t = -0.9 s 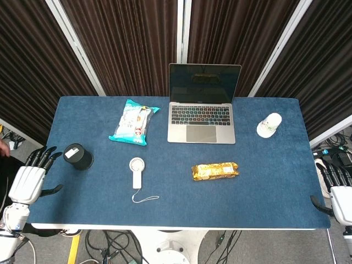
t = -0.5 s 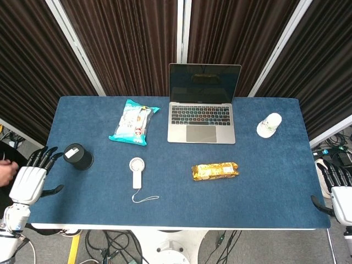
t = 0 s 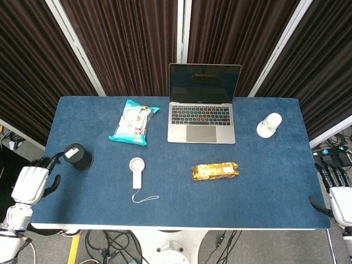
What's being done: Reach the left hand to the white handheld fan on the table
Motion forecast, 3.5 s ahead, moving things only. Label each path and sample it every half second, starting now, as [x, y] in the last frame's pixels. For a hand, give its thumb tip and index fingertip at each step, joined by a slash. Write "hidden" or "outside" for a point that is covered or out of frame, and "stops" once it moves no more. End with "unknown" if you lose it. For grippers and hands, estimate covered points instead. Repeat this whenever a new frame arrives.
left robot hand: [59, 175]/[63, 153] [82, 188]/[93, 170] [105, 191]/[119, 176] [119, 192]/[134, 177] [124, 190]/[137, 175] [123, 188]/[136, 173] stops
human hand: outside [7, 164]/[17, 164] [7, 177]/[17, 182] outside outside outside [8, 146]/[14, 147] [1, 142]/[5, 141]

